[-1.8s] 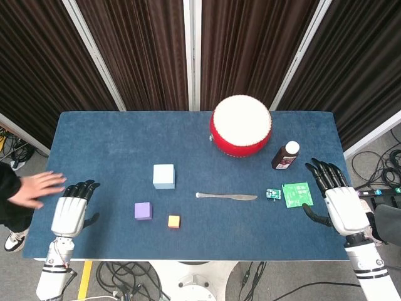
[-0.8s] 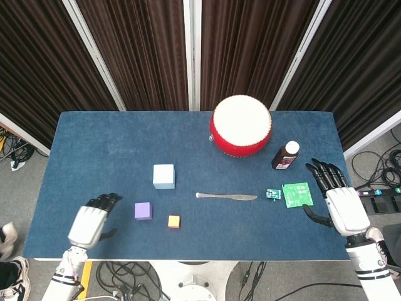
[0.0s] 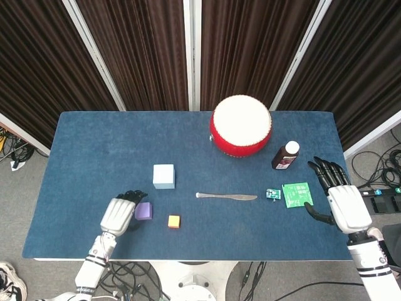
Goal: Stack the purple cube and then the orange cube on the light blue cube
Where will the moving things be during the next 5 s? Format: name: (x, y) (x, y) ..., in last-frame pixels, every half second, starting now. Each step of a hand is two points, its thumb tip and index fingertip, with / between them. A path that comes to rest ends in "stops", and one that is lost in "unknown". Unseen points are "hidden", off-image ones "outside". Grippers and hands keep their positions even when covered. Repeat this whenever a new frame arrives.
purple cube: (143, 211) (143, 211) (143, 210) (142, 208) (137, 189) (154, 176) (156, 173) (160, 171) stops
left robot hand: (140, 223)/(148, 194) (140, 223)/(148, 195) (140, 220)/(146, 198) (138, 217)/(144, 197) (133, 198)/(138, 179) (150, 184)/(157, 165) (153, 181)/(159, 163) (157, 179)/(163, 161) stops
right robot hand: (305, 203)/(308, 162) (305, 201)/(308, 161) (306, 201)/(309, 160) (306, 200)/(310, 160) (307, 200)/(311, 159) (309, 198)/(314, 157) (310, 196)/(316, 155) (313, 194)/(319, 154) stops

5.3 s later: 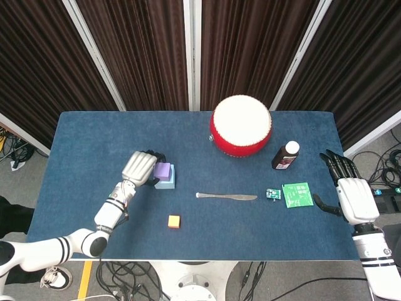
left robot hand: (159, 179)/(165, 162) (159, 182)/(169, 151) (154, 190)/(164, 161) (146, 210)/(156, 186) (150, 228)/(164, 207) (162, 230)/(176, 207) (165, 233)/(179, 209) (172, 233)/(184, 210) (174, 231)/(185, 210) (173, 230)/(183, 212) (172, 228)/(179, 213)
right robot hand: (314, 194)/(320, 154) (313, 194)/(319, 154) (313, 194)/(319, 154) (312, 194)/(318, 154) (312, 194)/(318, 154) (314, 193)/(320, 153) (316, 192)/(324, 151) (320, 190)/(329, 150) stops

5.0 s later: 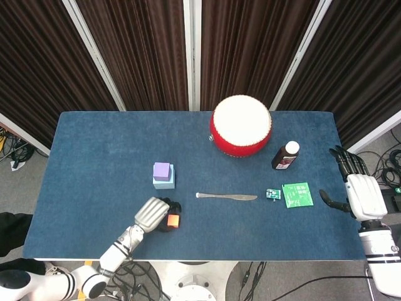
orange cube: (173, 221) (166, 216) (151, 199) (152, 178) (165, 175) (163, 171) (164, 170) (163, 168) stops
left robot hand: (172, 228)/(179, 213) (166, 223)/(171, 208) (151, 206)/(154, 190) (153, 186)/(151, 170) (165, 182)/(165, 167) (163, 177)/(163, 162) (164, 176)/(164, 162) (164, 174)/(163, 160) (161, 173)/(160, 159) stops
right robot hand: (321, 189)/(330, 149) (319, 189)/(328, 149) (318, 189)/(327, 149) (318, 187)/(328, 147) (318, 187)/(327, 147) (316, 187)/(323, 147) (315, 187)/(323, 147) (314, 186)/(322, 147) stops

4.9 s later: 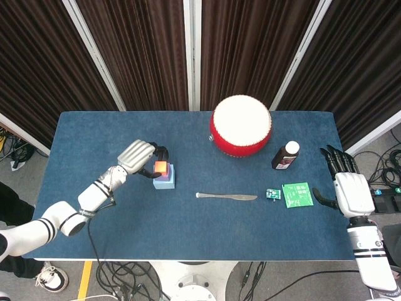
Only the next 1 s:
left robot hand: (161, 174)/(160, 160) (157, 178)/(168, 157) (148, 172)/(163, 143)

